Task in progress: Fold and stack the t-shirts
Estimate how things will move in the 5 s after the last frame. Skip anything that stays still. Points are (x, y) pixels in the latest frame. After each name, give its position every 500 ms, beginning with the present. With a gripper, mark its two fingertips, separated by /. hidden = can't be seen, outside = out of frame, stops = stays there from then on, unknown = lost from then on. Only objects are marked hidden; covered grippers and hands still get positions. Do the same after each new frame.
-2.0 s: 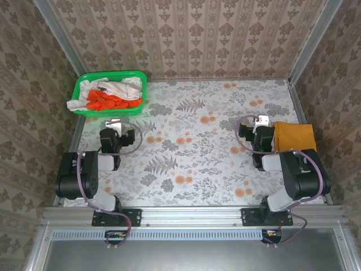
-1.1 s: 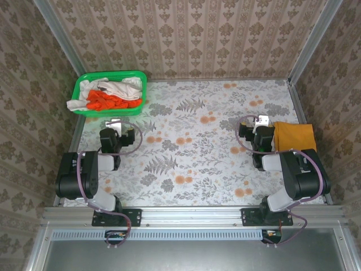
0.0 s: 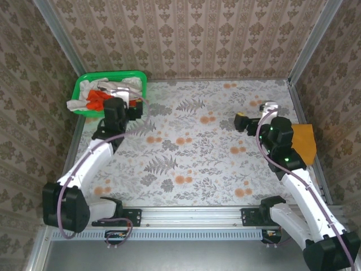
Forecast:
orange t-shirt: (110, 101) (110, 101) (110, 98) (109, 94) (98, 76) (126, 87) (153, 98) (180, 110) (185, 116) stops
robot's left gripper: (114, 101)/(136, 102) (82, 107)/(99, 98) (97, 105)/(101, 102) (96, 88)/(96, 88) (79, 37)/(79, 37) (87, 8)/(87, 8) (133, 23)/(133, 23) (176, 59)/(177, 59) (187, 80)/(205, 82) (167, 126)/(187, 123) (181, 148)/(195, 142)
robot's right gripper: (239, 113)/(260, 112) (205, 131)/(223, 122) (203, 130)/(222, 121) (202, 130)/(221, 121) (201, 130)/(219, 121) (199, 128)/(217, 120) (199, 128)/(216, 121) (201, 133)/(218, 125) (209, 131)/(228, 127) (214, 114)/(232, 117) (204, 110)/(214, 111)

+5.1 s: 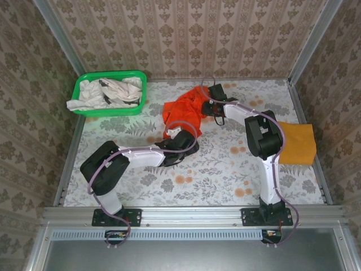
orange t-shirt: (186, 117) (190, 116) (191, 115) (190, 114) (185, 121) (186, 124) (189, 125) (189, 125) (199, 120) (208, 117) (210, 118)
robot's left gripper: (183, 149)/(194, 144) (178, 133)/(179, 133) (144, 102)/(145, 102) (127, 93)/(128, 93) (140, 104)/(140, 104) (152, 97)/(156, 96) (144, 117)/(162, 112) (132, 133)/(149, 126) (128, 131)/(145, 123) (132, 132)/(148, 125) (153, 133)/(166, 129)
robot's right gripper: (205, 110)/(211, 111) (219, 106)/(219, 106) (250, 85)/(251, 85) (268, 86)/(268, 86) (247, 109)/(248, 109) (248, 106)/(248, 106) (235, 102)/(251, 107) (226, 112)/(230, 112) (248, 85)/(249, 85) (258, 73)/(258, 73) (251, 64)/(257, 67)

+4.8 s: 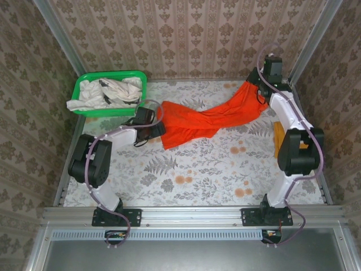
orange t-shirt: (210, 117) (210, 119) (201, 125) (192, 130) (184, 133) (179, 136) (191, 133) (201, 137) (206, 138) stops
robot's left gripper: (147, 135)/(161, 130) (159, 133)/(170, 129) (166, 132)/(167, 132) (146, 144)/(146, 144) (139, 150)/(139, 150) (134, 152)/(134, 152) (127, 139)/(127, 138) (126, 141)/(126, 141) (138, 144)/(138, 144) (141, 136)/(142, 136) (142, 136)/(142, 136)
robot's right gripper: (255, 74)/(255, 74) (247, 66)/(262, 74) (249, 94)/(265, 103) (250, 118)/(264, 127) (234, 122)/(243, 128) (240, 117)/(240, 117) (254, 101)/(255, 101) (261, 109)/(261, 109) (247, 116)/(248, 116) (242, 107)/(255, 114) (243, 125)/(251, 133)

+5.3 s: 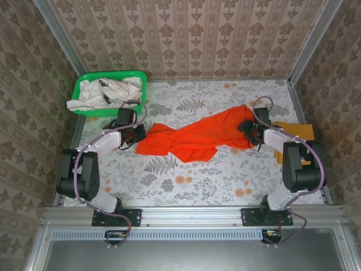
orange t-shirt: (206, 135) (206, 135) (206, 135) (205, 139) (204, 141) (204, 142) (204, 142) (202, 143) (197, 131) (191, 119) (189, 90)
robot's left gripper: (143, 136)/(143, 135) (142, 137)/(142, 137) (140, 137)/(140, 137) (138, 143)/(138, 143) (138, 147)/(138, 147) (138, 154)/(138, 154) (138, 154)/(138, 154) (137, 149)/(137, 149) (120, 114)/(120, 114) (98, 90)/(98, 90) (119, 74)/(119, 74)
robot's right gripper: (241, 128)/(250, 136) (243, 128)/(246, 132) (247, 125)/(247, 125) (253, 145)/(253, 145) (248, 155)/(256, 165) (242, 152)/(251, 161) (238, 151)/(246, 156) (244, 146)/(244, 146) (259, 108)/(259, 108) (278, 90)/(279, 90) (267, 79)/(267, 79)

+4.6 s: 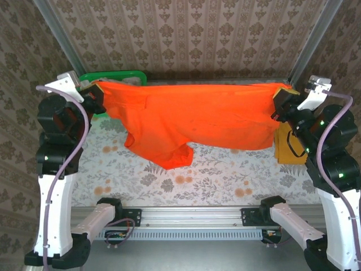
orange t-shirt: (190, 117) (189, 83) (188, 48) (197, 84) (199, 122) (200, 128) (199, 130) (200, 130) (203, 126) (205, 124) (205, 124)
robot's left gripper: (97, 85)/(97, 85) (123, 73)/(123, 73) (107, 14)/(107, 14) (133, 95)/(133, 95) (141, 146)/(141, 146) (140, 164)/(143, 162) (139, 131)/(156, 125) (151, 121)/(166, 116) (151, 120)/(164, 113) (153, 114)/(169, 108) (153, 149)/(172, 146)
robot's right gripper: (280, 88)/(280, 88) (265, 77)/(265, 77) (280, 32)/(281, 32) (272, 99)/(273, 99) (259, 154)/(259, 154) (259, 159)/(261, 161) (257, 136)/(270, 148) (249, 116)/(257, 123) (252, 98)/(259, 107) (251, 97)/(259, 107) (252, 120)/(263, 130)

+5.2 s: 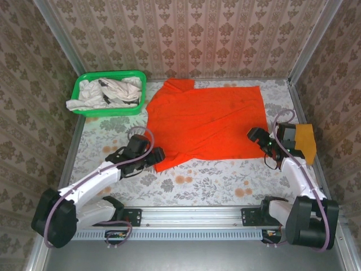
robot's left gripper: (148, 160)/(162, 155) (152, 159)/(159, 152) (152, 162)/(157, 156) (155, 160)/(158, 156) (159, 159)/(160, 158) (156, 160)/(156, 160) (154, 161)/(154, 161) (150, 161)/(150, 161) (152, 146)/(152, 146) (150, 135)/(150, 135) (151, 125)/(152, 124)
robot's right gripper: (250, 133)/(262, 143) (250, 135)/(262, 145) (250, 135)/(261, 145) (250, 136)/(261, 145) (251, 137)/(262, 147) (264, 146)/(272, 155) (266, 153)/(270, 157) (271, 156)/(272, 156) (272, 157)/(272, 157) (273, 143)/(273, 143) (271, 136)/(271, 136)

